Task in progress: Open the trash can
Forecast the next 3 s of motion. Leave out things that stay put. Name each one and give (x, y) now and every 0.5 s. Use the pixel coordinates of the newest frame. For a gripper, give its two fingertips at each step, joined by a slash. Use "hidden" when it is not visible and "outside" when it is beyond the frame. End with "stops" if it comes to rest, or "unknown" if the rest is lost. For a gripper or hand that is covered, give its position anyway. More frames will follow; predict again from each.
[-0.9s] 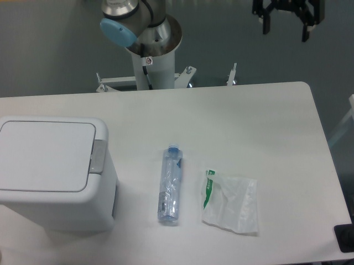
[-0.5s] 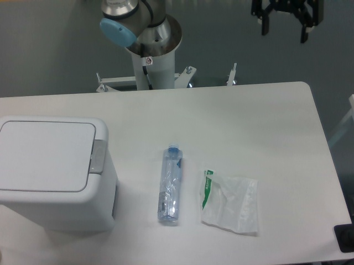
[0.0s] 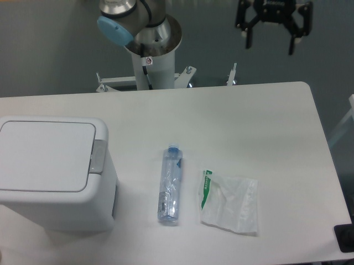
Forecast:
gripper: (292, 52)/(252, 47) (255, 75)/(212, 71) (221, 107)/(177, 106) (182, 146)/(139, 143) (159, 158)/(116, 154) (148, 163)/(105, 158) (147, 163)/(105, 158)

